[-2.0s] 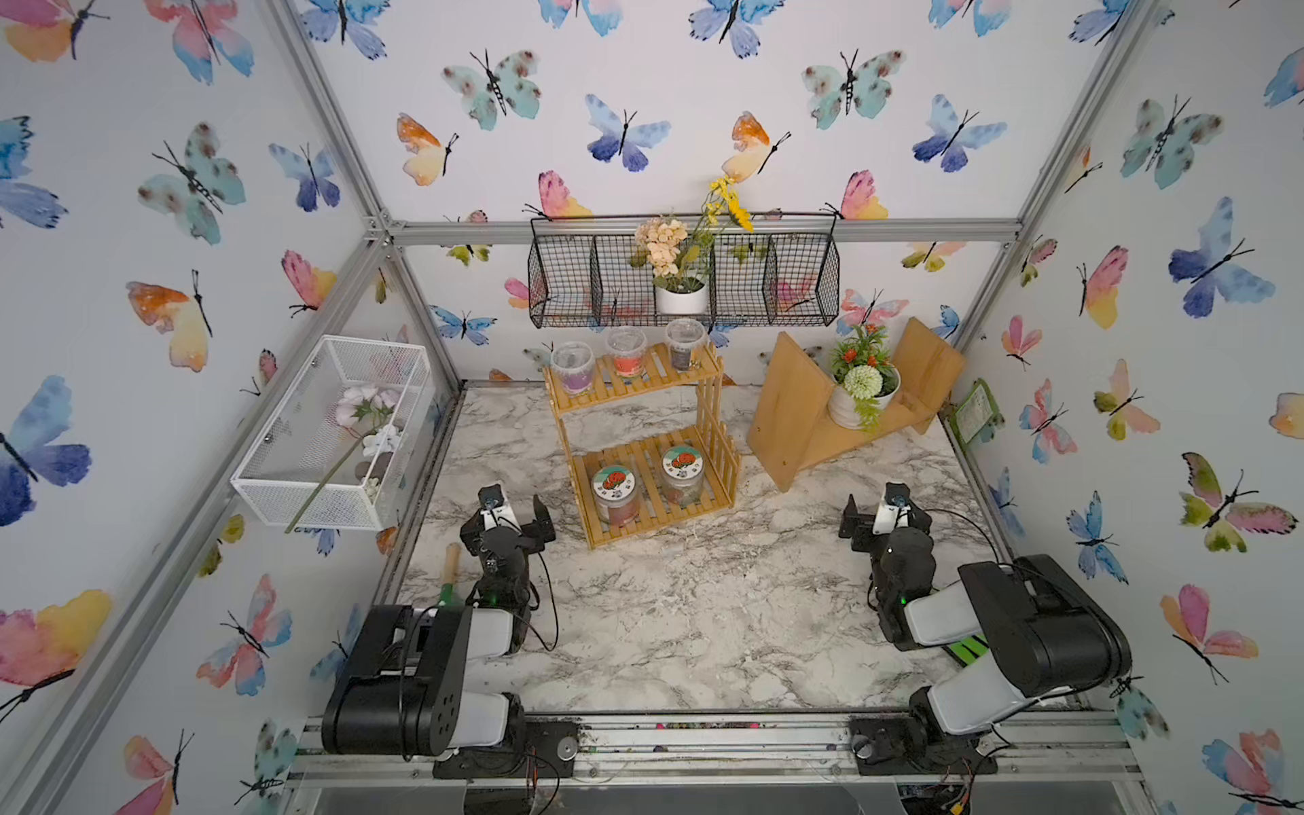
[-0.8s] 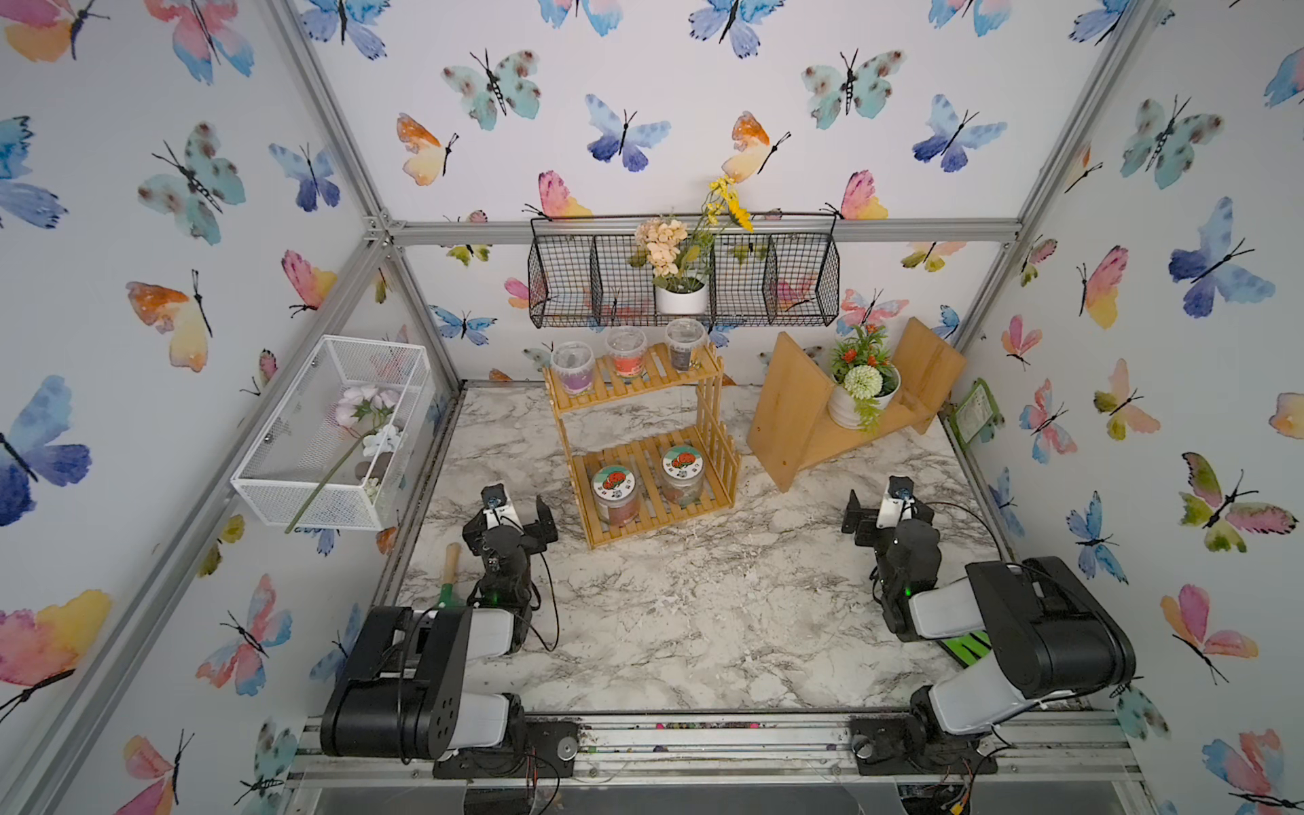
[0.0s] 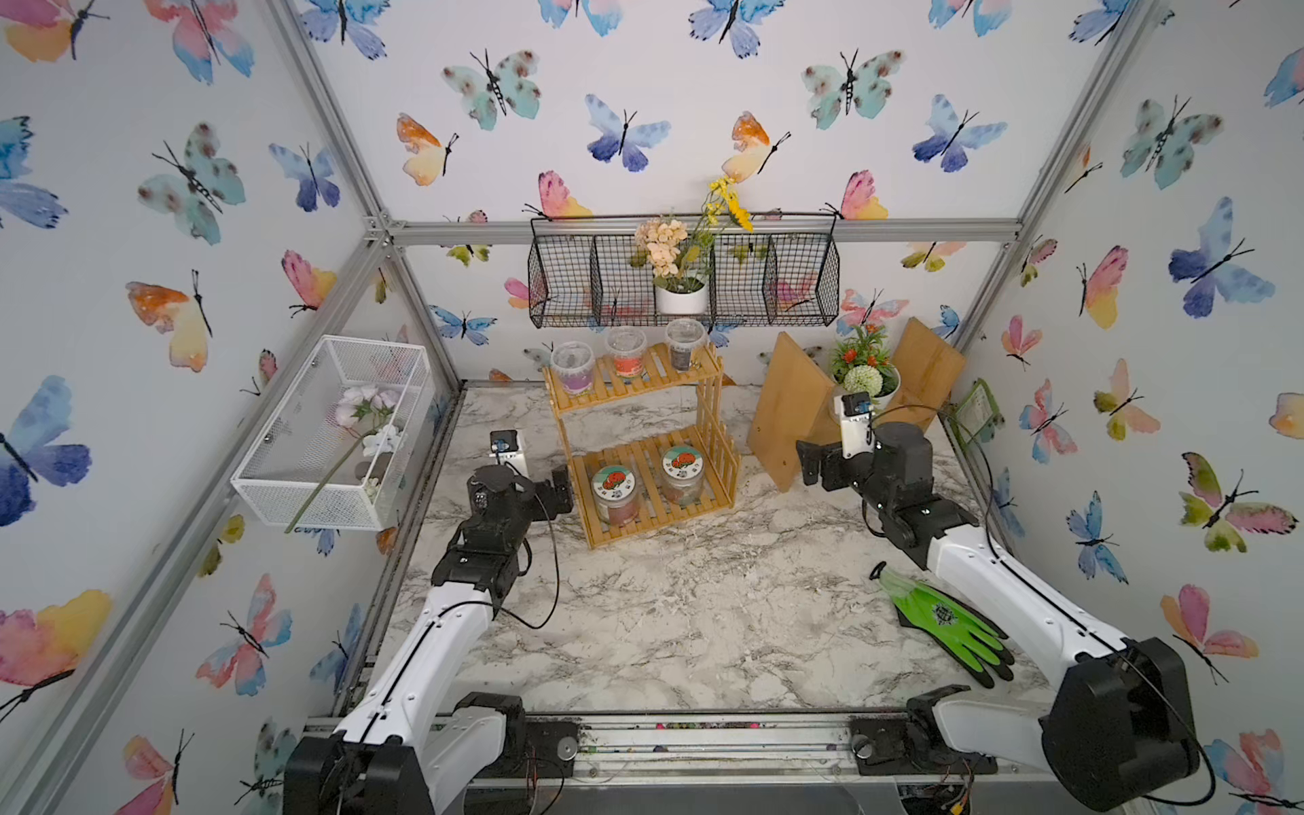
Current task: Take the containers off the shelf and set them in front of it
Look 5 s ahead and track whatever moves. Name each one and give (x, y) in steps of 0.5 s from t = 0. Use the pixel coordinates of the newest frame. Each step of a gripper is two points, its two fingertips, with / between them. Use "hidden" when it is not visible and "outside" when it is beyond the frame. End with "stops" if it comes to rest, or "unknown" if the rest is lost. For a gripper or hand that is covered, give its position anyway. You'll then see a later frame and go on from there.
two-tier bamboo shelf: (644, 444) (644, 444) (644, 444) (644, 444) (644, 444) (644, 444) (647, 444) (664, 443) (680, 447) stops
clear cup with dark contents: (685, 344) (685, 344) (685, 344) (685, 344) (685, 346) (686, 347) (691, 350) (712, 357) (731, 361) stops
clear cup with red contents: (626, 352) (626, 352) (626, 352) (626, 352) (627, 353) (628, 354) (633, 355) (652, 357) (671, 359) stops
clear cup with purple contents: (573, 367) (573, 367) (573, 367) (573, 367) (573, 367) (574, 367) (578, 367) (597, 366) (617, 365) stops
tomato-label jar with reddish contents: (615, 493) (615, 493) (615, 493) (615, 493) (615, 493) (614, 493) (616, 493) (628, 495) (641, 496) stops
tomato-label jar with brownish contents: (683, 475) (683, 475) (683, 475) (683, 475) (683, 476) (683, 478) (685, 480) (698, 486) (712, 490) stops
left gripper: (509, 471)/(564, 465) (542, 458)/(589, 467) (564, 452)/(595, 469) (571, 457)/(592, 477) (574, 462)/(589, 480) (577, 467)/(587, 482) (581, 471)/(587, 483) (594, 473)/(599, 485) (606, 473)/(610, 486) (607, 473)/(614, 487) (595, 466)/(617, 476)
right gripper: (797, 442)/(848, 436) (729, 440)/(770, 424) (715, 432)/(746, 416) (710, 439)/(734, 421) (713, 444)/(729, 427) (719, 450)/(726, 433) (726, 457)/(725, 441) (738, 468)/(737, 452) (751, 476)/(751, 461) (755, 475)/(758, 457) (750, 445)/(766, 429)

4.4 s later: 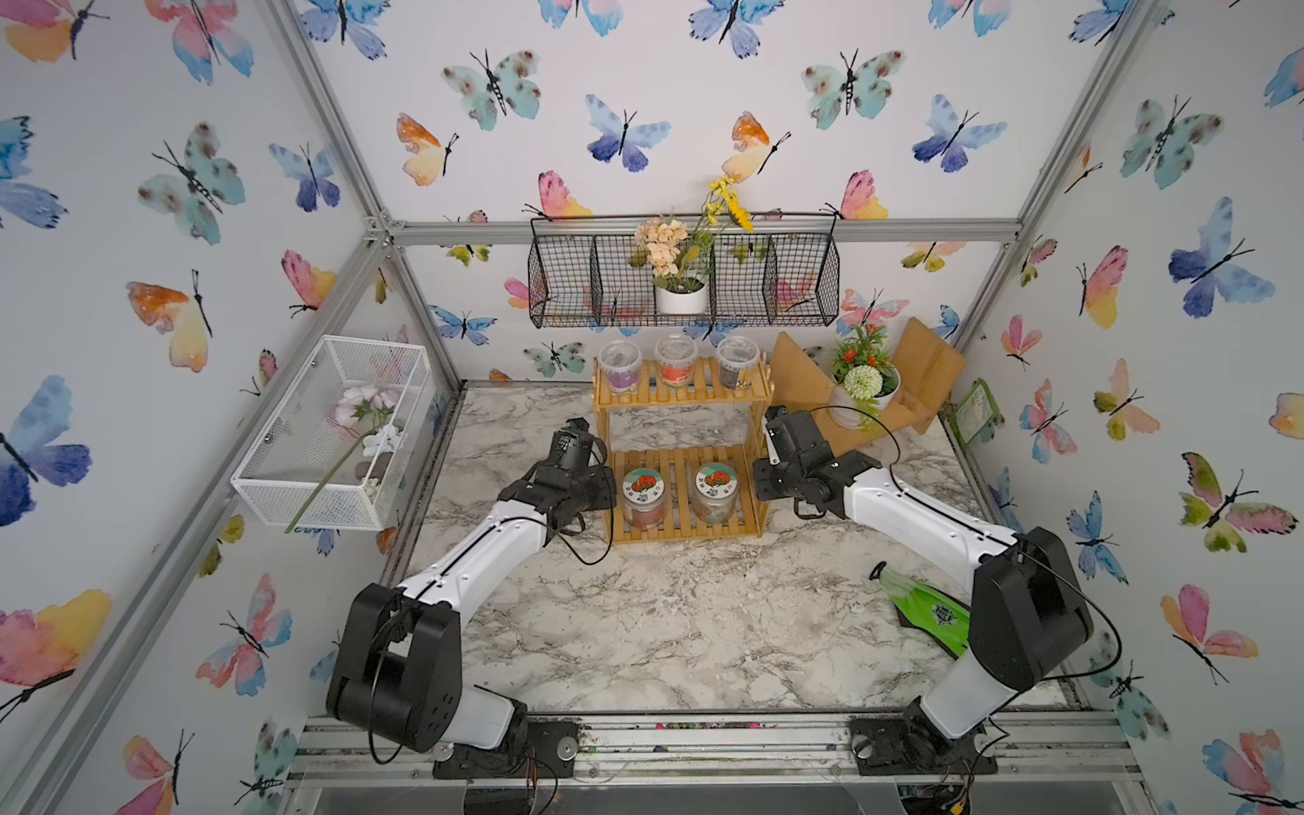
clear cup with dark contents: (736, 363) (736, 363) (736, 363) (736, 363) (736, 363) (736, 363) (736, 363) (736, 362) (741, 365) (758, 394) (774, 455)
left gripper: (609, 475)/(613, 489) (598, 467)/(616, 478) (586, 460)/(619, 467) (577, 455)/(622, 459) (578, 455)/(622, 459) (578, 456)/(623, 460) (579, 457)/(623, 461) (579, 458)/(623, 463) (579, 458)/(623, 463) (578, 461)/(623, 467) (576, 474)/(623, 480)
right gripper: (756, 481)/(756, 463) (751, 451)/(765, 435) (746, 421)/(773, 407) (739, 394)/(778, 382) (723, 379)/(764, 368) (708, 364)/(750, 353) (704, 360)/(746, 349) (710, 358)/(749, 350) (716, 359)/(755, 352) (729, 390)/(772, 382) (744, 451)/(792, 445)

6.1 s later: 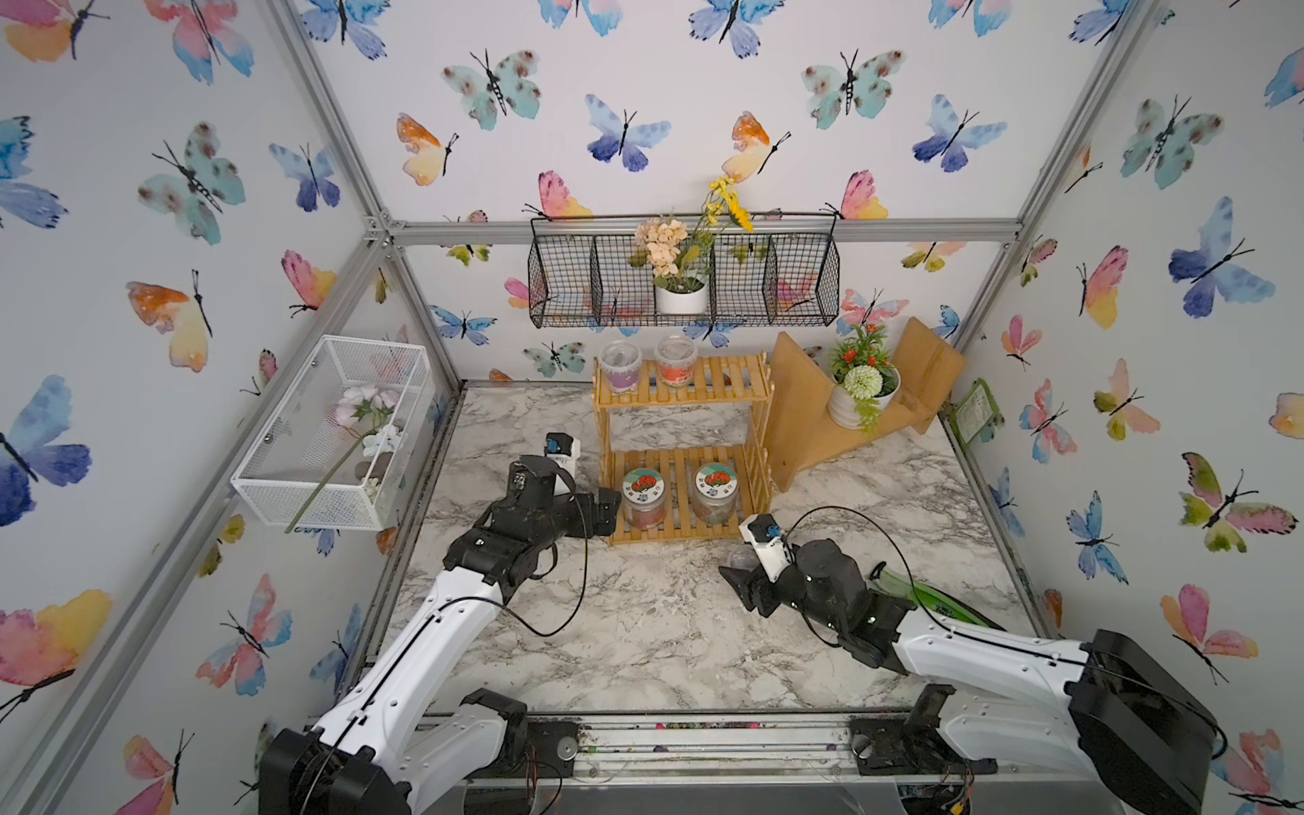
right gripper: (719, 568)/(764, 560) (716, 565)/(761, 555) (714, 559)/(758, 551) (708, 555)/(758, 544) (702, 531)/(751, 516) (681, 482)/(732, 469) (683, 428)/(732, 416) (674, 386)/(720, 372) (663, 380)/(706, 366) (653, 374)/(696, 358) (649, 367)/(692, 354)

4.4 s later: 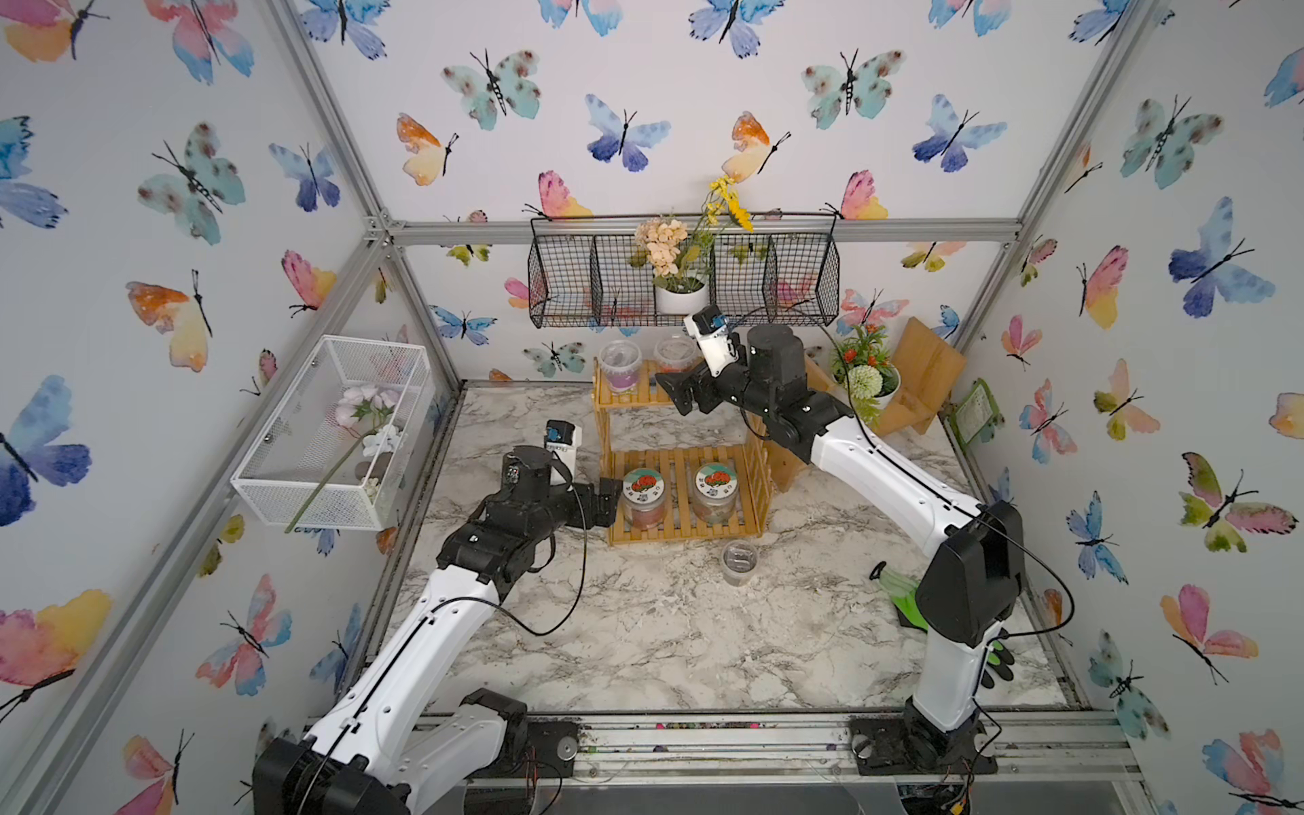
clear cup with red contents: (674, 361) (674, 361) (674, 361) (676, 361) (684, 359) (702, 378) (707, 441) (697, 506) (688, 551) (680, 563) (673, 563)
left gripper: (575, 473)/(621, 481) (573, 473)/(620, 479) (571, 473)/(618, 479) (570, 473)/(617, 479) (570, 473)/(617, 479) (570, 473)/(617, 479) (570, 478)/(617, 484) (570, 484)/(617, 490) (564, 490)/(613, 494) (559, 501)/(608, 505) (558, 503)/(607, 507)
right gripper: (654, 375)/(697, 359) (650, 368)/(693, 354) (650, 365)/(691, 354) (652, 365)/(692, 355) (659, 362)/(700, 353) (676, 386)/(718, 375) (681, 452)/(727, 441) (674, 520)/(717, 505) (667, 563)/(709, 545) (661, 574)/(700, 555) (655, 571)/(693, 552)

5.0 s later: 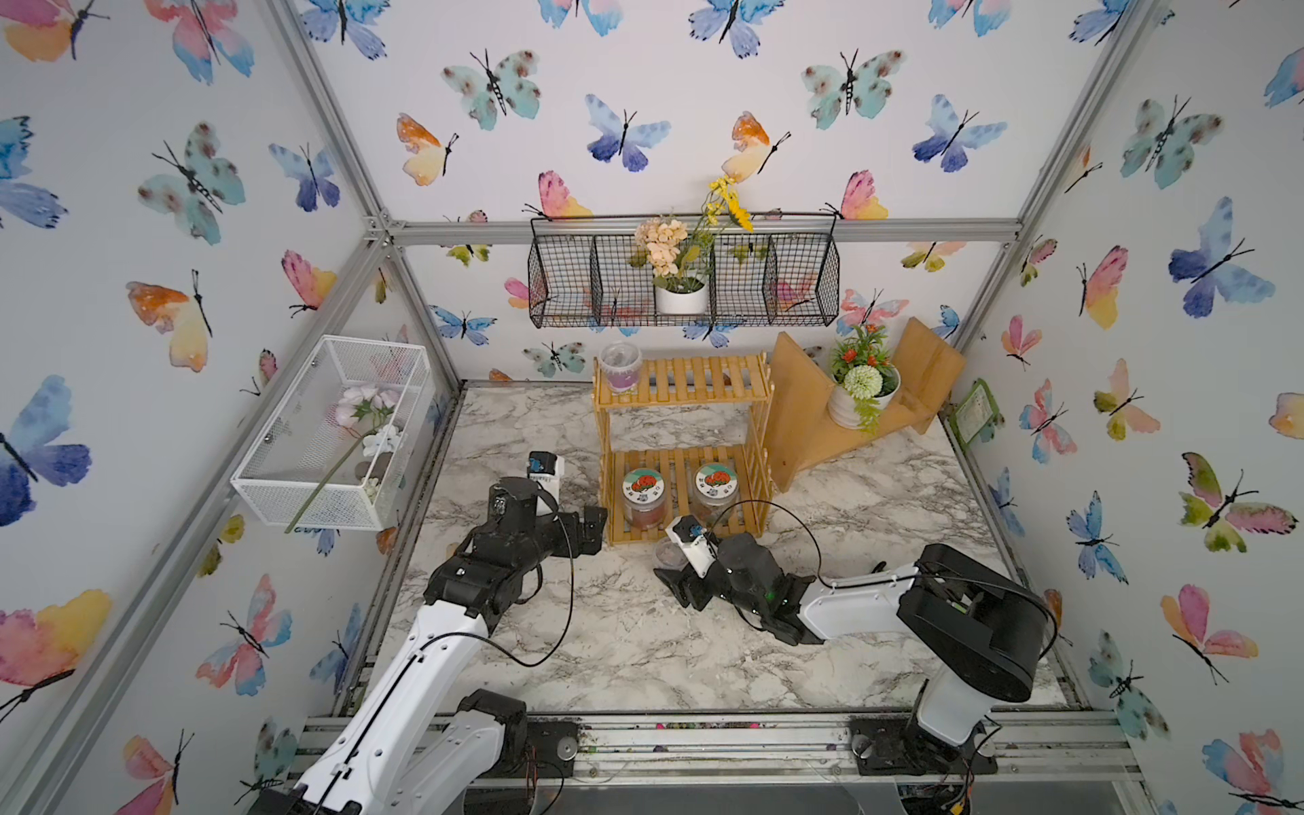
left gripper: (558, 503)/(607, 507) (558, 503)/(607, 507) (557, 503)/(606, 507) (556, 503)/(605, 507) (559, 482)/(608, 486) (575, 431)/(621, 438) (595, 387)/(638, 395) (603, 371)/(648, 379) (609, 359)/(652, 367) stops
right gripper: (654, 570)/(693, 552) (651, 566)/(691, 550) (649, 566)/(691, 548) (648, 564)/(691, 544) (649, 547)/(695, 527) (670, 516)/(720, 499) (705, 479)/(758, 471) (717, 473)/(768, 465) (725, 467)/(776, 460) stops

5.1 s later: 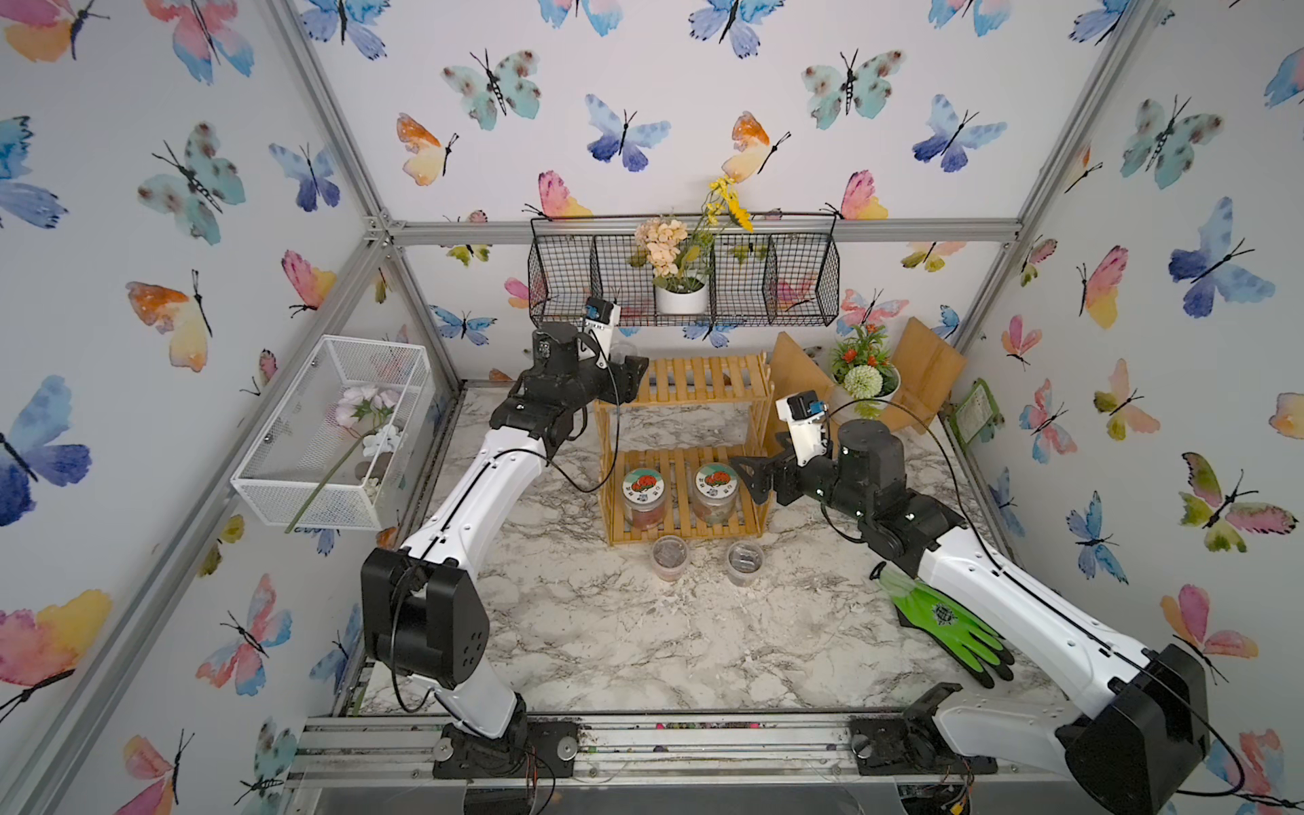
clear cup with purple contents: (621, 367) (619, 370) (612, 411) (599, 481) (599, 527) (599, 545) (599, 554) stops
left gripper: (609, 355)/(648, 359) (606, 360)/(648, 364) (600, 404)/(643, 407) (583, 475)/(630, 477) (580, 521)/(630, 521) (578, 539)/(627, 537) (576, 548)/(623, 546) stops
right gripper: (729, 460)/(780, 454) (729, 460)/(780, 454) (730, 463)/(781, 456) (732, 474)/(783, 463) (736, 486)/(785, 467) stops

